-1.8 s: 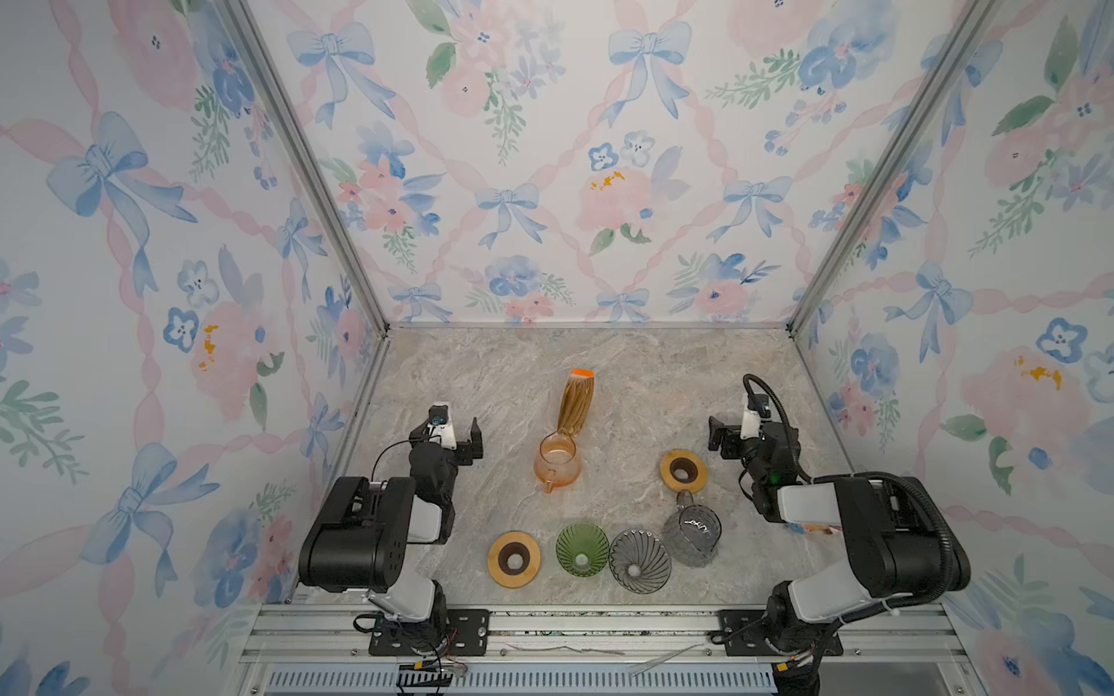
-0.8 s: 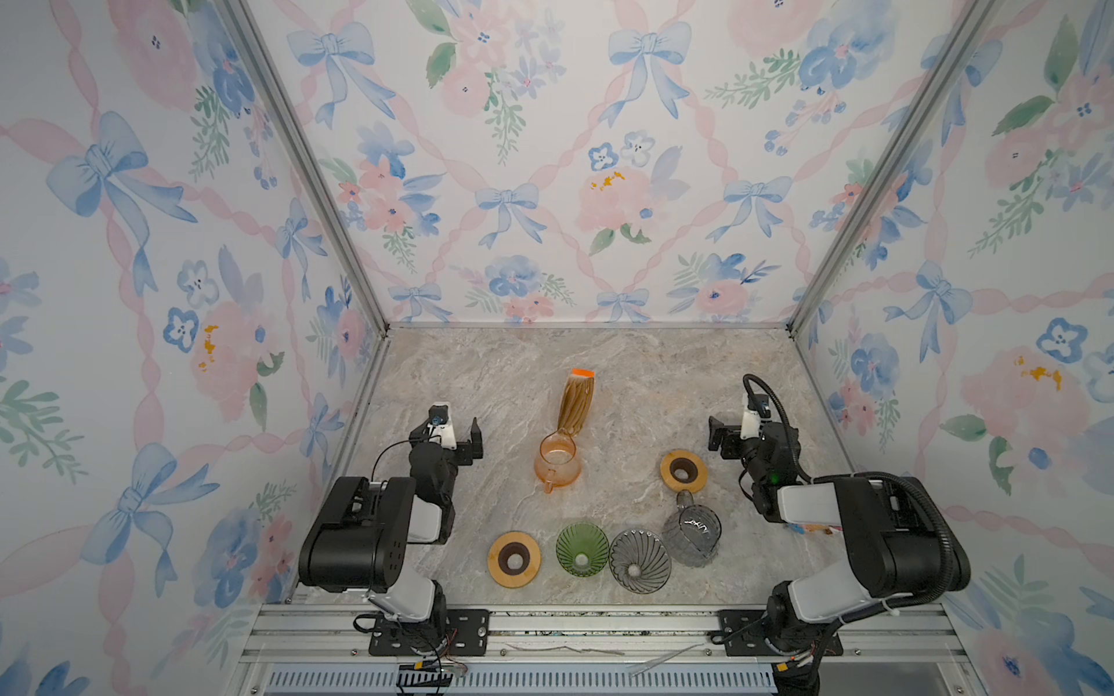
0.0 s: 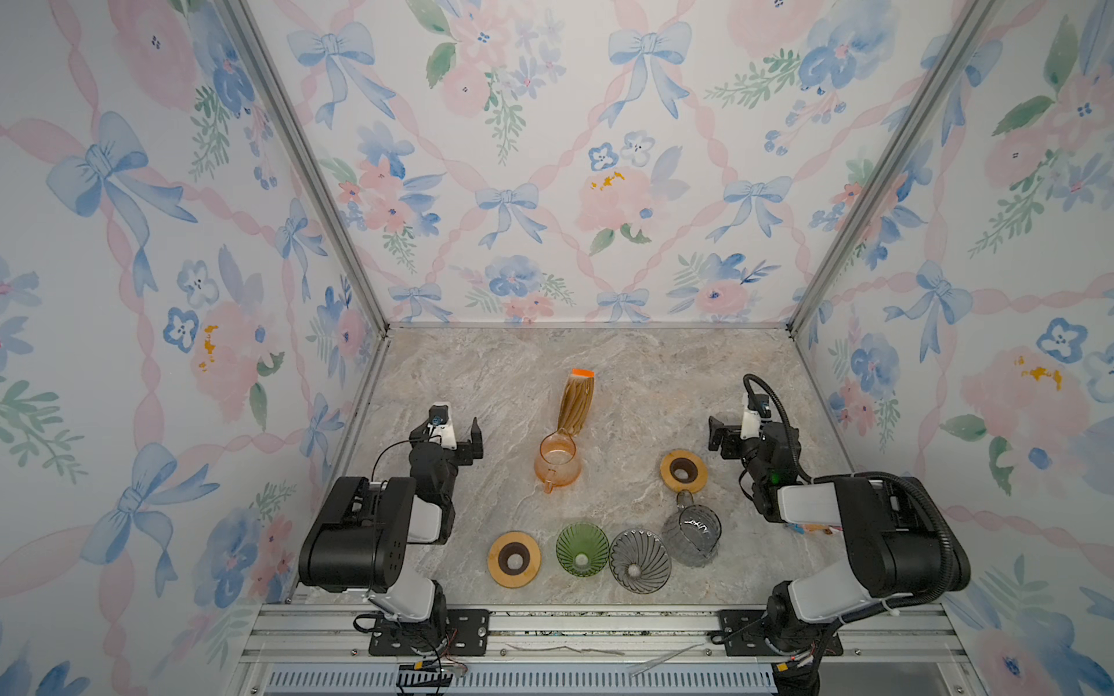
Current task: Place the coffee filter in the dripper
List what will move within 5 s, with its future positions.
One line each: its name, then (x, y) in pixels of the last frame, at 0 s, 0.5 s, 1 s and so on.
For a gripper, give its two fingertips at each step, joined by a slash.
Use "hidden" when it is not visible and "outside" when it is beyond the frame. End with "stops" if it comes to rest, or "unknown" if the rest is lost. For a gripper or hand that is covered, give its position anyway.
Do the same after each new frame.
robot's left gripper: (433, 420)/(476, 421) (434, 423)/(478, 424) (442, 408)/(487, 412) (450, 382)/(497, 382) (528, 392)/(569, 400) (578, 372)/(615, 388) (585, 383)/(620, 405) stops
robot's right gripper: (711, 419)/(751, 419) (719, 418)/(759, 420) (710, 407)/(752, 406) (711, 384)/(756, 387) (714, 406)/(759, 418) (697, 455)/(734, 459) (703, 491)/(728, 494) (705, 508)/(725, 512) (707, 518)/(723, 521) stops

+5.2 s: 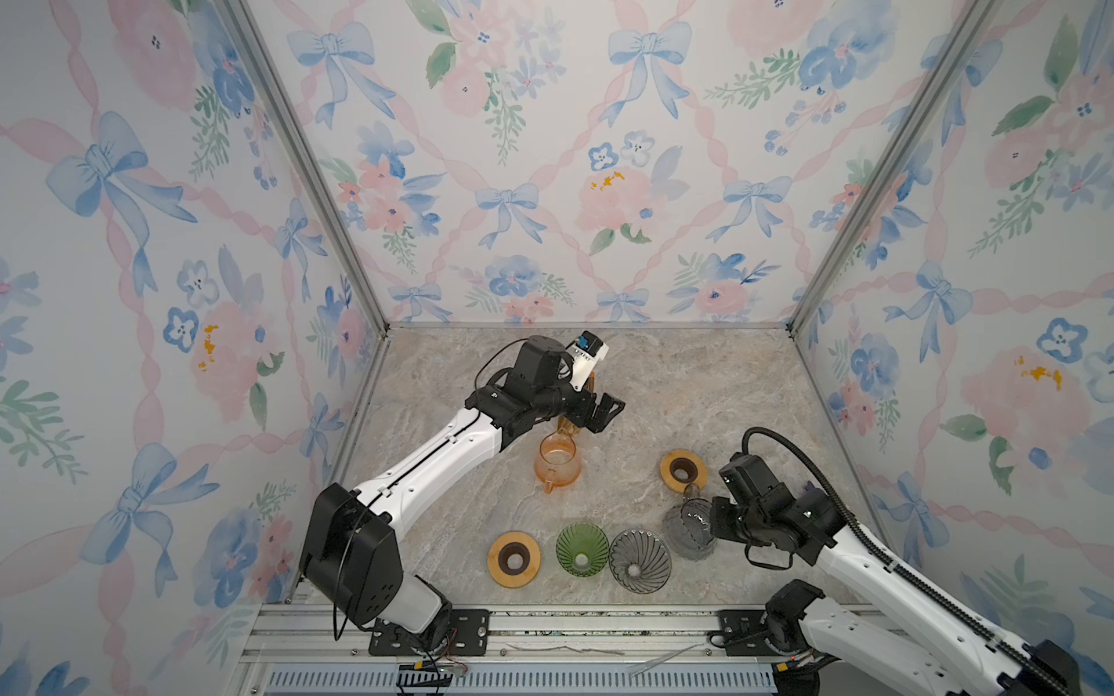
gray glass pitcher: (689, 525) (694, 522) (694, 506) (674, 477) (642, 468) (634, 465) stops
robot's left gripper: (588, 382)/(623, 406) (590, 381)/(624, 406) (589, 377)/(624, 403) (587, 383)/(620, 413) (568, 431)/(597, 467) (558, 455)/(587, 488) (551, 446)/(583, 479) stops
robot's right gripper: (712, 520)/(717, 521) (720, 519)/(724, 520) (720, 502)/(723, 503) (697, 472)/(700, 472) (663, 461)/(666, 461) (652, 456)/(655, 456) (646, 456)/(648, 455) (650, 450)/(652, 450) (648, 452)/(650, 452) (644, 452)/(652, 451) (649, 439)/(662, 439)

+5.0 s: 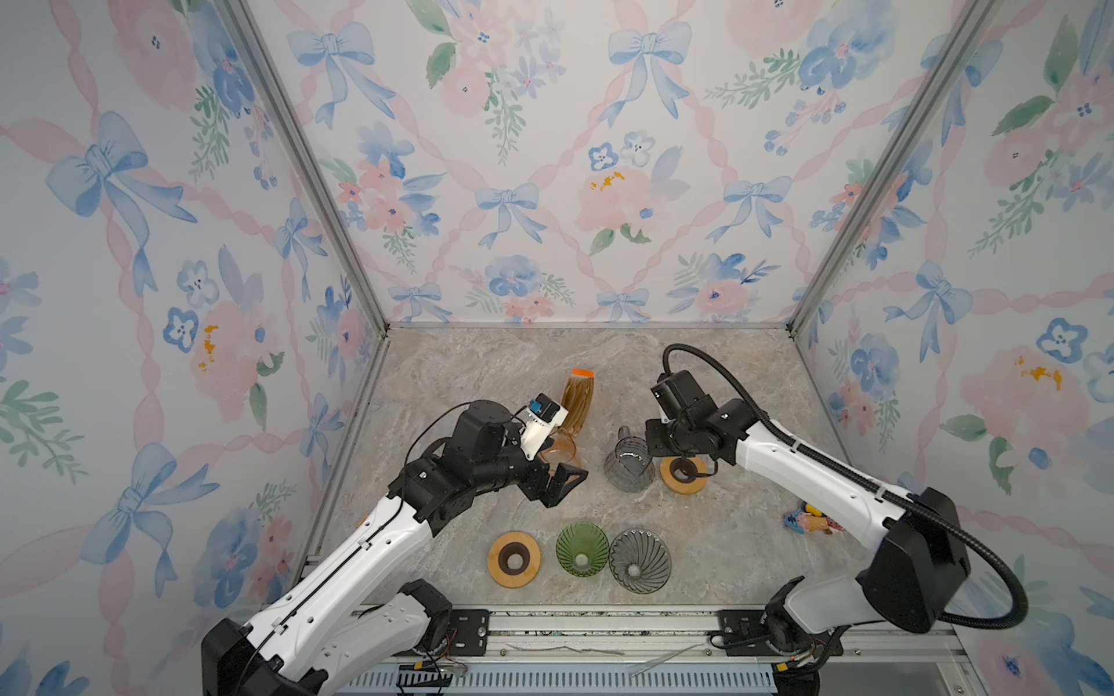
wooden ring holder: (682, 472) (682, 472) (682, 472) (682, 472) (682, 472) (682, 471) (682, 469) (684, 467) (693, 458) (687, 436) (661, 431)
robot's right gripper: (649, 439)/(662, 439) (684, 451)/(704, 459) (701, 468)/(715, 482) (698, 472)/(710, 488) (693, 472)/(704, 488) (691, 467)/(699, 480) (691, 470)/(697, 478) (696, 464)/(699, 469) (707, 454)/(710, 457) (702, 431)/(705, 433) (672, 425)/(673, 428)

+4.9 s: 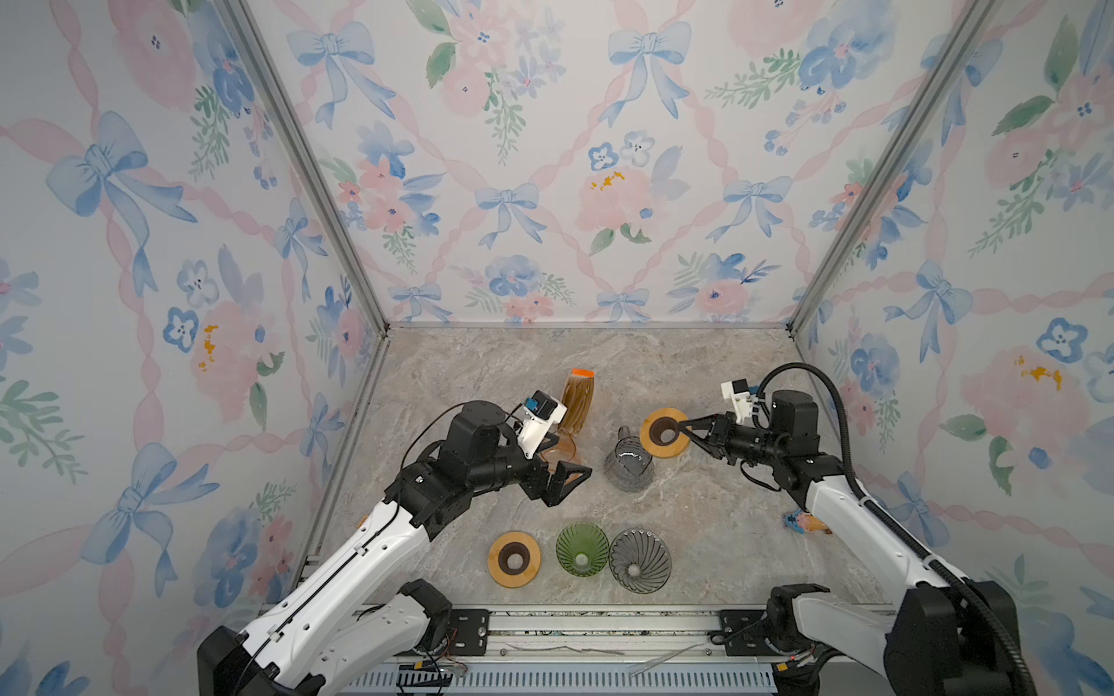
wooden ring holder: (665, 432) (646, 430) (641, 437) (638, 438) (636, 441) (635, 445) stops
robot's right gripper: (678, 427)/(680, 429) (659, 424)/(660, 427) (654, 431)/(655, 434) (652, 433)/(653, 436) (649, 437)/(651, 441) (649, 439)/(651, 443) (649, 443)/(651, 448) (650, 448)/(653, 454) (652, 449)/(658, 456) stops

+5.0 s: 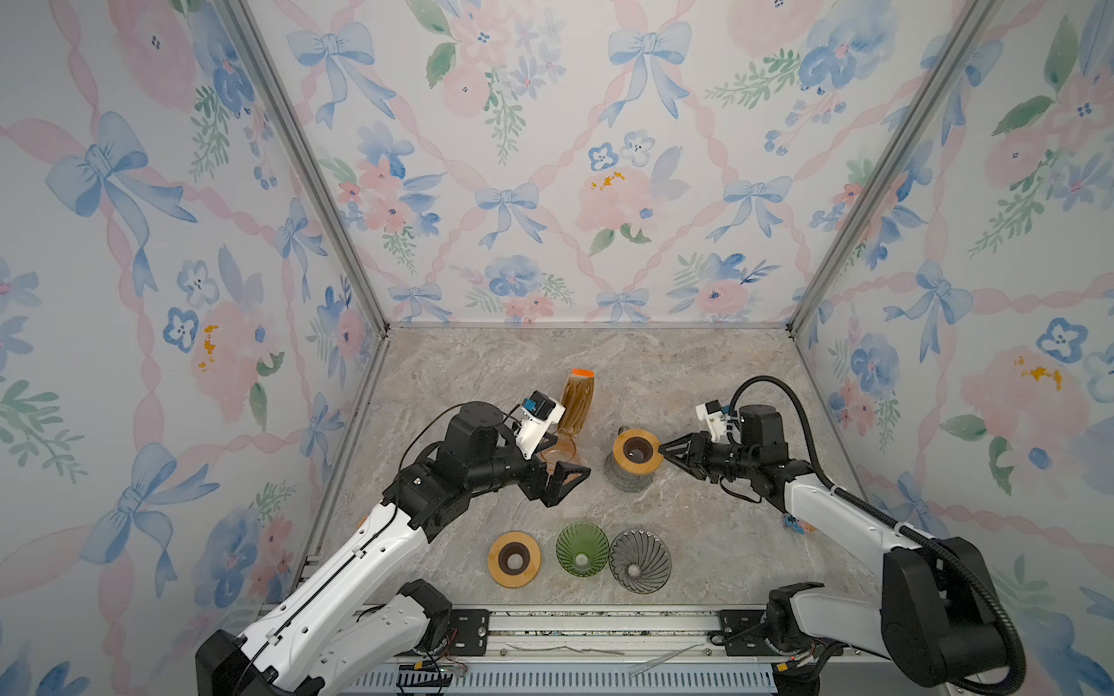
robot's left gripper: (557, 440)/(588, 472) (557, 440)/(588, 472) (556, 440)/(588, 470) (539, 441)/(579, 454) (543, 424)/(585, 430) (556, 407)/(591, 415) (572, 417)/(607, 437) (573, 441)/(602, 469) stops
robot's right gripper: (658, 450)/(664, 456) (655, 452)/(660, 457) (659, 450)/(666, 456) (665, 439)/(695, 447) (677, 430)/(712, 436) (663, 449)/(699, 450) (660, 484)/(686, 481) (656, 518)/(676, 515) (652, 541)/(667, 538) (647, 549)/(660, 547) (645, 552)/(657, 549)

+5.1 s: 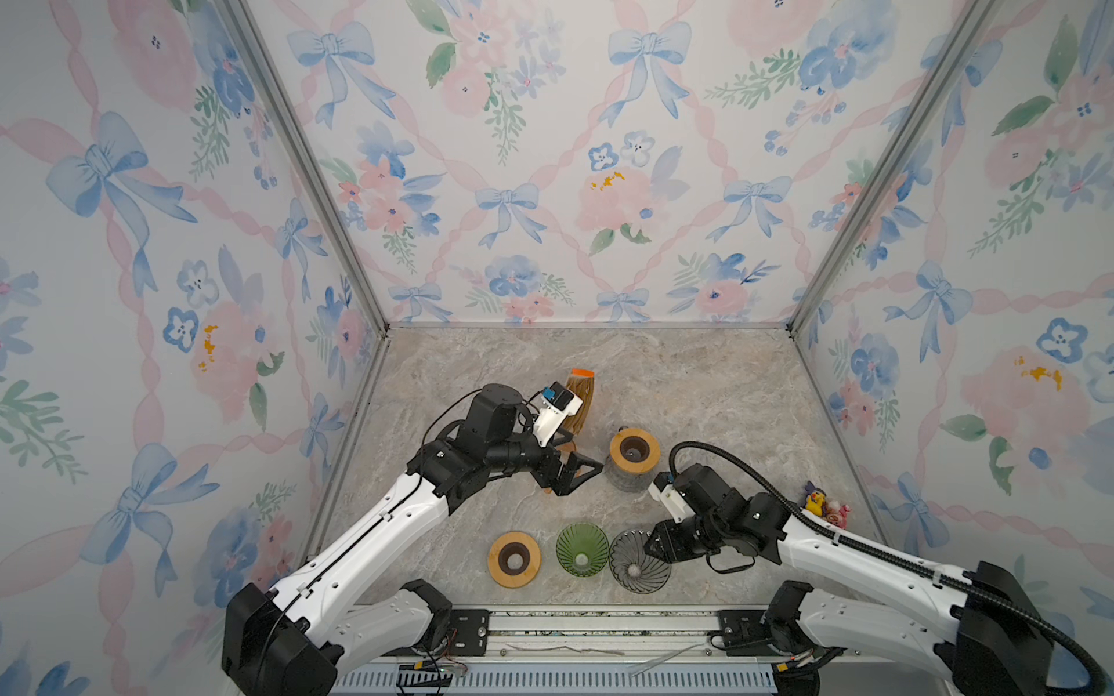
gray ribbed glass dripper: (639, 560) (639, 558) (640, 555) (648, 552) (658, 515) (656, 461) (644, 439) stops
robot's right gripper: (644, 552)/(656, 549) (644, 554)/(653, 552) (649, 550)/(654, 548) (661, 545)/(664, 545) (672, 511)/(675, 510) (670, 459)/(674, 459) (660, 432)/(663, 432) (653, 428)/(656, 428) stops

